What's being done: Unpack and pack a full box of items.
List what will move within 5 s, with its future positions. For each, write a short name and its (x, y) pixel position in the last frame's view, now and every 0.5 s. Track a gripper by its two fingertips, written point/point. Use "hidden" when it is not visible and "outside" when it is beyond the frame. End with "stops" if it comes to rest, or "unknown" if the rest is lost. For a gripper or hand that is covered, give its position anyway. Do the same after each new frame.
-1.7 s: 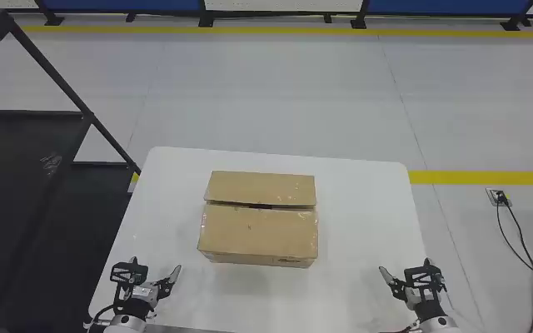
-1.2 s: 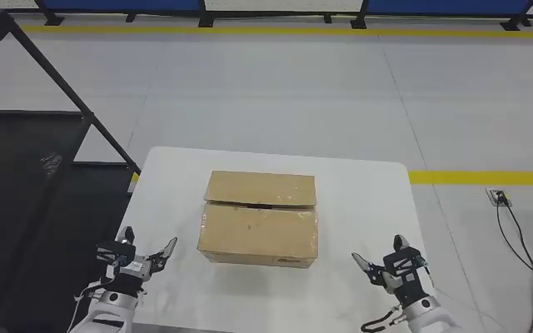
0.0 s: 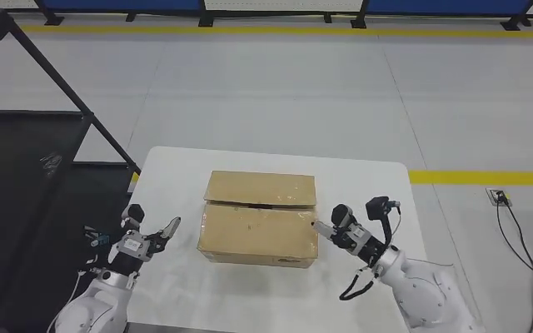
robot's left gripper: (133, 205)/(181, 220) (140, 209)/(182, 223) (139, 207)/(181, 219) (148, 206)/(189, 225) (179, 236)/(209, 278) (186, 238)/(216, 280) (188, 237)/(219, 279) (189, 239)/(221, 280) (191, 243)/(223, 284) (193, 245)/(225, 286) (163, 232)/(200, 268)
robot's right gripper: (312, 225)/(336, 209) (316, 210)/(325, 207) (325, 219)/(315, 212) (319, 284)/(302, 251) (310, 307)/(303, 269) (320, 237)/(312, 227) (309, 205)/(306, 220) (313, 167)/(305, 187) (294, 140)/(305, 157) (289, 145)/(308, 161) (270, 155)/(280, 167)

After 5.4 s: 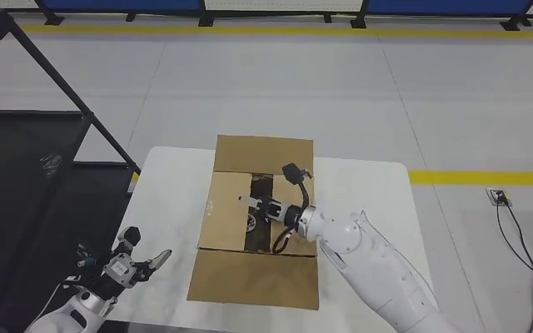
robot's left gripper: (132, 227)/(172, 253) (149, 227)/(186, 259) (168, 228)/(204, 264) (172, 216)/(213, 245) (152, 214)/(192, 234) (125, 220)/(164, 233) (128, 229)/(167, 240) (109, 211)/(155, 226) (144, 194)/(189, 230) (219, 195)/(250, 233) (242, 206)/(268, 226)
robot's right gripper: (240, 198)/(262, 205) (232, 199)/(249, 213) (228, 182)/(233, 202) (205, 187)/(213, 202) (197, 197)/(205, 208) (215, 194)/(221, 203) (251, 198)/(248, 199) (276, 197)/(268, 196) (311, 207)/(298, 199) (343, 210)/(327, 200) (356, 215)/(339, 202)

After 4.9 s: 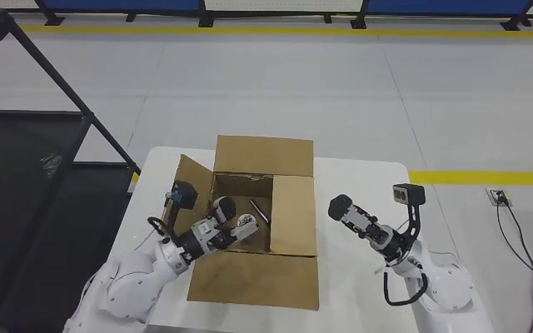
robot's left gripper: (231, 201)/(257, 227) (260, 221)/(288, 221) (276, 216)/(302, 215) (290, 203)/(317, 207) (321, 202)/(353, 214) (340, 215)/(375, 227) (338, 228)/(375, 239) (338, 228)/(375, 238) (317, 196)/(345, 207) (190, 177)/(192, 183) (143, 185)/(135, 187)
robot's right gripper: (348, 213)/(332, 201) (394, 223)/(371, 210) (408, 222)/(381, 210) (414, 216)/(385, 206) (454, 219)/(415, 207) (465, 214)/(423, 205) (464, 213)/(421, 205) (448, 207)/(409, 201) (423, 190)/(395, 186) (309, 188)/(326, 175) (292, 190)/(313, 176)

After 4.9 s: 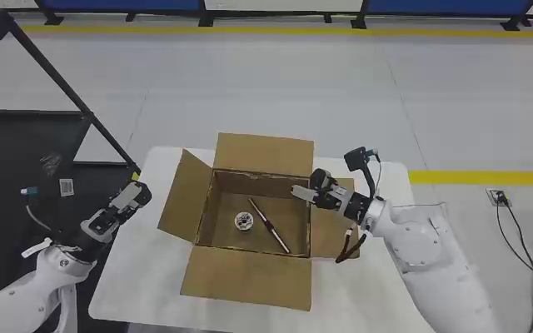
round silver metal part: (244, 221) (244, 221) (244, 221) (244, 221) (239, 217) (233, 212) (281, 213) (329, 213) (377, 213) (375, 219) (373, 224)
robot's left gripper: (143, 185)/(135, 187) (133, 186)/(123, 180) (114, 202)/(98, 189) stops
robot's right gripper: (292, 190)/(313, 176) (255, 205)/(288, 179) (232, 234)/(262, 198) (227, 238)/(256, 207) (234, 226)/(247, 214) (227, 220)/(240, 206) (230, 213)/(244, 198) (321, 199)/(342, 194) (368, 209)/(389, 213) (370, 219)/(389, 223) (366, 221)/(385, 226)

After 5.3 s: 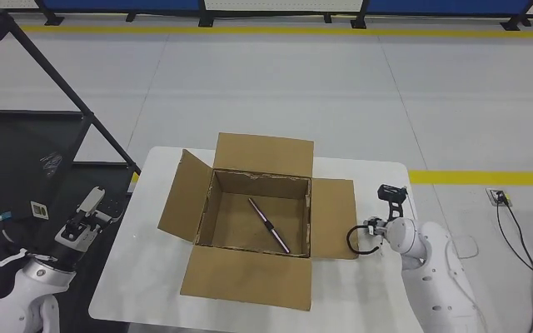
metal rod with black band: (269, 226) (269, 226) (269, 226) (269, 226) (269, 226) (269, 226) (268, 225) (261, 223) (246, 215) (287, 204) (326, 216)
robot's right gripper: (366, 223)/(384, 228) (357, 217)/(401, 229) (313, 197)/(370, 188) (245, 225)/(285, 197) (254, 230)/(278, 214) (263, 226)/(273, 220) (264, 228)/(272, 223) (262, 223)/(264, 222) (239, 212)/(241, 211) (275, 203)/(276, 202) (380, 209)/(382, 209)

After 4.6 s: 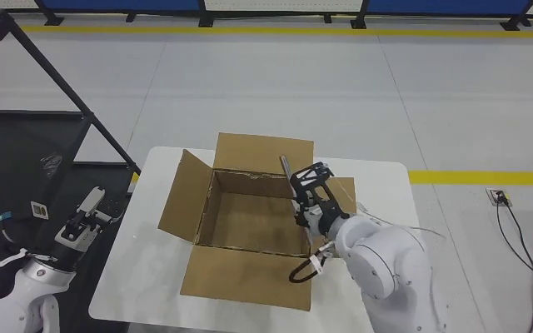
round silver metal part: hidden hidden hidden (372, 228) (372, 228) (372, 228) (372, 228) (372, 228) (372, 228) (372, 228) (377, 209)
metal rod with black band: (298, 201) (333, 220) (367, 239) (395, 254) stops
robot's right gripper: (293, 201)/(295, 200) (393, 220)/(395, 220) (394, 251)/(396, 252) (392, 252)/(395, 253) (390, 239)/(408, 244) (344, 201)/(377, 207) (316, 202)/(349, 203) (316, 199)/(354, 201) (360, 221)/(408, 231) (351, 222)/(395, 233) (364, 219)/(380, 223)

